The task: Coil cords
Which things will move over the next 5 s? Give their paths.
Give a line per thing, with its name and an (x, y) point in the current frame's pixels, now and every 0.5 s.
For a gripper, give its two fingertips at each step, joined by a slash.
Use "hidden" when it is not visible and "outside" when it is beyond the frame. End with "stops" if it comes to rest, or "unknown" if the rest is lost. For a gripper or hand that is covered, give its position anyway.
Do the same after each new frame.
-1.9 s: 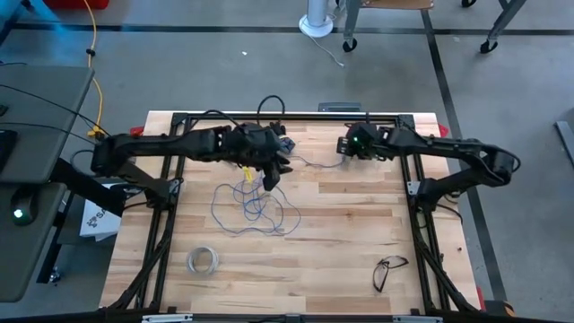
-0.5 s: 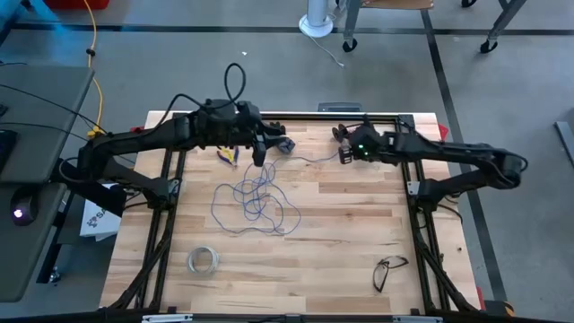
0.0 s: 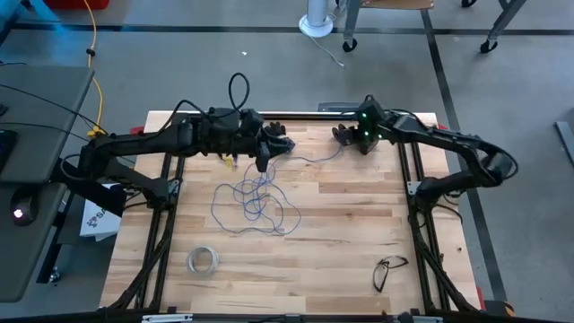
black wire spool: (343, 135) (341, 129) (341, 130) (334, 138) (327, 146) (323, 149) (319, 148) (318, 147) (318, 146) (311, 137) (298, 111)
robot's left gripper: (286, 142)/(289, 147) (286, 149)/(290, 153) (286, 149)/(289, 153) (282, 135)/(285, 140) (292, 140)/(293, 150) (305, 145)/(305, 155) (307, 154)/(306, 163) (308, 149)/(308, 153) (308, 149)/(308, 151) (301, 142)/(301, 142) (287, 119)/(287, 119)
robot's right gripper: (346, 135)/(351, 134) (338, 126)/(345, 122) (339, 131)/(346, 128) (345, 129)/(345, 129) (337, 135)/(337, 135) (324, 145)/(324, 145) (323, 143)/(323, 143) (323, 143)/(323, 143) (323, 143)/(323, 143) (345, 125)/(347, 121) (344, 160)/(345, 153)

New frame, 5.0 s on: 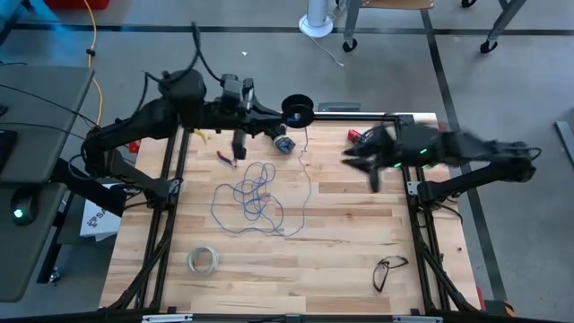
black wire spool: (298, 111) (297, 113) (296, 120) (290, 139) (288, 149) (289, 151) (290, 155) (291, 150) (292, 149) (294, 151) (299, 146)
robot's left gripper: (287, 119)/(287, 119) (286, 121)/(286, 121) (285, 127)/(285, 127) (260, 137)/(260, 137) (276, 154)/(276, 154) (276, 151)/(276, 151) (279, 160)/(279, 160) (280, 156)/(280, 156) (281, 156)/(281, 156) (286, 159)/(286, 159) (277, 139)/(278, 143)
robot's right gripper: (344, 160)/(345, 153) (294, 163)/(295, 156) (292, 164)/(293, 158) (296, 182)/(295, 174) (312, 170)/(310, 162) (315, 150)/(314, 142) (303, 148)/(303, 140) (304, 155)/(304, 147) (305, 150)/(305, 142) (301, 151)/(302, 145) (307, 137)/(307, 137)

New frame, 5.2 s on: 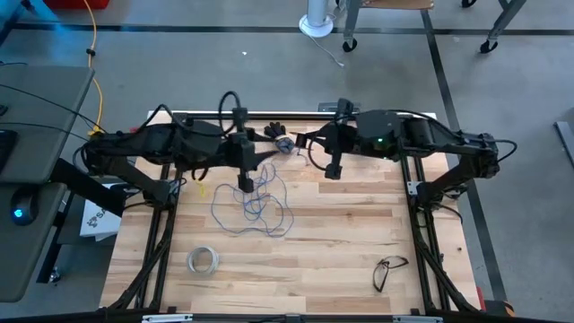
black wire spool: (301, 141) (294, 143) (295, 139) (295, 141) (294, 143) (294, 144) (279, 125) (267, 109) (265, 115) (252, 127) (237, 125)
robot's left gripper: (277, 139)/(278, 147) (288, 143)/(289, 155) (288, 142)/(289, 152) (292, 140)/(292, 150) (289, 144)/(289, 154) (291, 145)/(291, 154) (290, 144)/(290, 144) (245, 108)/(245, 108) (269, 128)/(269, 128) (249, 140)/(249, 140) (223, 130)/(223, 130)
robot's right gripper: (307, 136)/(307, 135) (301, 136)/(301, 136) (300, 137)/(300, 137) (300, 137)/(300, 137) (300, 140)/(300, 140) (300, 138)/(300, 138) (300, 135)/(300, 134) (320, 126)/(322, 116) (289, 148)/(289, 138) (301, 159)/(301, 149) (274, 148)/(274, 139)

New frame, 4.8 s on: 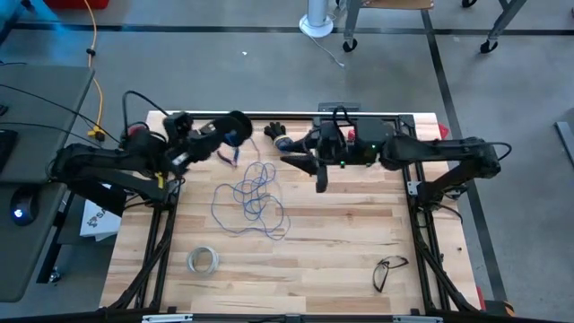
black wire spool: (235, 128) (240, 120) (243, 111) (244, 111) (243, 109) (243, 106) (242, 105) (242, 105) (255, 105) (266, 115) (265, 125)
robot's left gripper: (227, 134)/(227, 134) (229, 125)/(229, 125) (233, 117)/(233, 117) (234, 117)/(234, 117) (231, 111)/(231, 111) (231, 111)/(231, 111) (231, 111)/(231, 111) (231, 111)/(231, 111) (245, 108)/(245, 108) (256, 116)/(256, 116) (257, 125)/(257, 125)
robot's right gripper: (281, 158)/(281, 149) (260, 153)/(260, 143) (266, 161)/(265, 152) (262, 154)/(262, 146) (263, 163)/(262, 155) (259, 161)/(259, 153) (259, 163)/(259, 155) (259, 163)/(259, 161) (252, 149)/(252, 149) (250, 140)/(250, 140) (244, 132)/(244, 132)

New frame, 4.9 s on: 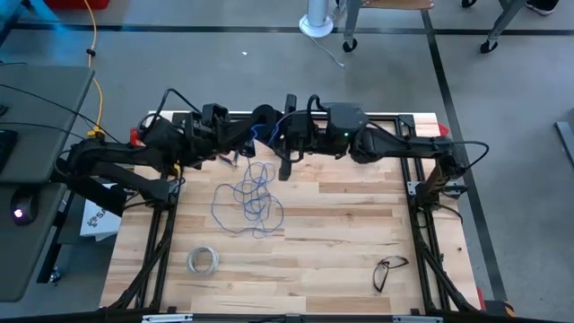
black wire spool: (266, 124) (260, 131) (247, 138) (233, 111) (227, 89) (230, 76) (227, 69) (224, 64) (221, 63) (219, 62) (229, 67)
robot's left gripper: (257, 123)/(257, 123) (252, 132)/(252, 132) (237, 139)/(237, 139) (215, 111)/(215, 111) (219, 88)/(219, 88) (224, 78)/(224, 78) (226, 73)/(226, 73) (210, 65)/(210, 65) (210, 65)/(210, 65) (208, 64)/(208, 64) (217, 65)/(217, 65)
robot's right gripper: (247, 131)/(247, 131) (245, 117)/(245, 117) (256, 89)/(256, 89) (267, 89)/(267, 89) (264, 101)/(264, 101) (264, 103)/(264, 103) (258, 110)/(258, 109) (258, 123)/(261, 110) (257, 126)/(261, 114) (259, 123)/(261, 116) (244, 141)/(244, 140)

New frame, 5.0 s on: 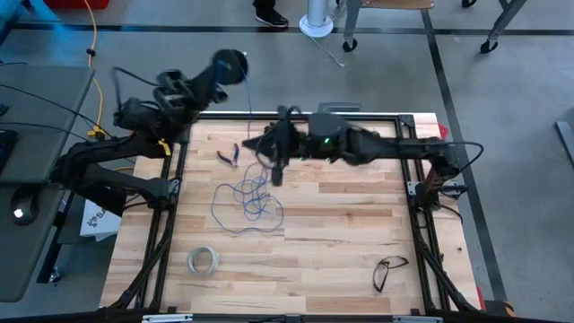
black wire spool: (229, 67) (244, 98) (242, 108) (239, 118) (237, 128) (223, 94) (219, 80) (223, 73) (227, 62) (232, 60) (238, 59)
robot's left gripper: (217, 65)/(217, 65) (234, 92)/(234, 92) (239, 101)/(239, 101) (239, 117)/(239, 117) (227, 125)/(227, 125) (217, 102)/(217, 102) (209, 84)/(209, 84) (204, 70)/(204, 70) (216, 67)/(216, 67) (227, 65)/(227, 65) (227, 58)/(227, 59)
robot's right gripper: (244, 141)/(244, 140) (238, 132)/(238, 132) (231, 122)/(231, 122) (233, 102)/(233, 102) (251, 69)/(251, 69) (270, 67)/(270, 67) (266, 86)/(266, 86) (263, 113)/(265, 106) (260, 128)/(262, 118) (252, 132)/(253, 121) (251, 134)/(251, 123)

